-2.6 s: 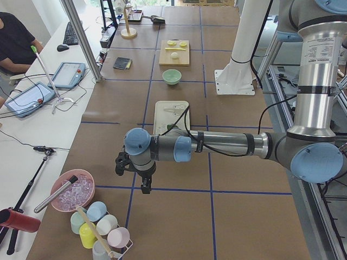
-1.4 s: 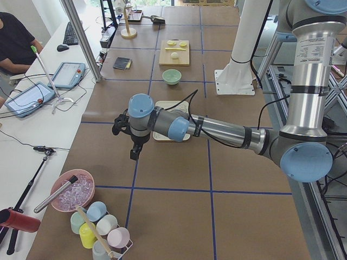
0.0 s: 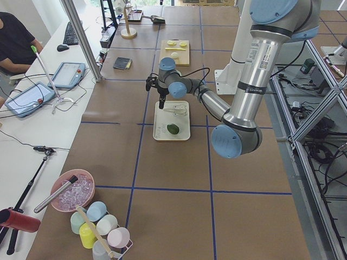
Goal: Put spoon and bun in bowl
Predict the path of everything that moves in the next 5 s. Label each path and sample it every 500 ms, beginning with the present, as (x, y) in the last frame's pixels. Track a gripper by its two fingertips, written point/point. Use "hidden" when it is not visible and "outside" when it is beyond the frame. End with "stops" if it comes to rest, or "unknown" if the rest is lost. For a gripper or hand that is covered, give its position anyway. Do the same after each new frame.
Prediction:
white spoon: (175, 110) (175, 110) (175, 110) (175, 110) (174, 108) (174, 103) (173, 98) (172, 92) (169, 84) (168, 77) (169, 75)
robot's left gripper: (161, 109)/(163, 98) (167, 111)/(169, 101) (168, 113)/(169, 104) (169, 114)/(170, 106) (169, 113)/(170, 107) (169, 110)/(169, 108) (170, 103)/(170, 101) (164, 91)/(164, 89) (162, 79)/(161, 77) (162, 78)/(161, 76) (163, 76)/(163, 73)
robot's right gripper: (163, 6)/(164, 3) (164, 10)/(165, 7) (164, 12)/(166, 9) (164, 14)/(166, 11) (164, 14)/(166, 11) (164, 14)/(166, 11) (165, 18)/(166, 15) (169, 32)/(171, 28) (175, 47)/(176, 42) (176, 56)/(176, 50) (174, 58)/(175, 52)

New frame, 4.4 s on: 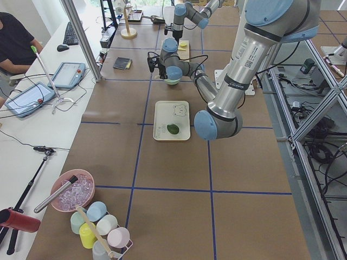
robot's left gripper: (161, 78)/(161, 76) (163, 76)/(163, 74) (164, 75)/(163, 73) (163, 73)/(162, 71) (161, 74)/(160, 72) (163, 75)/(160, 67) (165, 78)/(161, 66) (158, 84)/(157, 73) (149, 94)/(150, 83) (141, 103)/(145, 93) (137, 111)/(142, 101)
robot's right gripper: (176, 54)/(177, 49) (174, 58)/(175, 52) (175, 58)/(176, 52) (176, 58)/(176, 56) (175, 56)/(175, 55) (174, 54)/(174, 54) (172, 54)/(172, 54) (171, 59)/(171, 59) (172, 67)/(172, 66) (171, 70)/(171, 69) (171, 70)/(171, 65)

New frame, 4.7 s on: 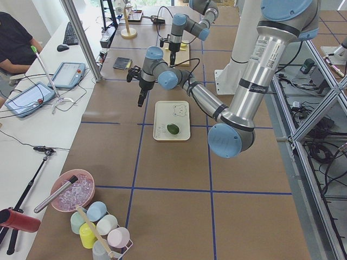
robot's left gripper: (140, 106)/(144, 96) (134, 115)/(140, 105) (129, 125)/(136, 115) (134, 150)/(142, 137) (139, 165)/(146, 149) (141, 169)/(148, 153) (149, 176)/(155, 159) (158, 185)/(162, 167) (157, 189)/(161, 170) stops
robot's right gripper: (171, 70)/(171, 68) (171, 70)/(171, 65) (170, 69)/(170, 63) (165, 53)/(165, 48) (166, 33)/(165, 27) (168, 13)/(167, 8) (172, 4)/outside stops

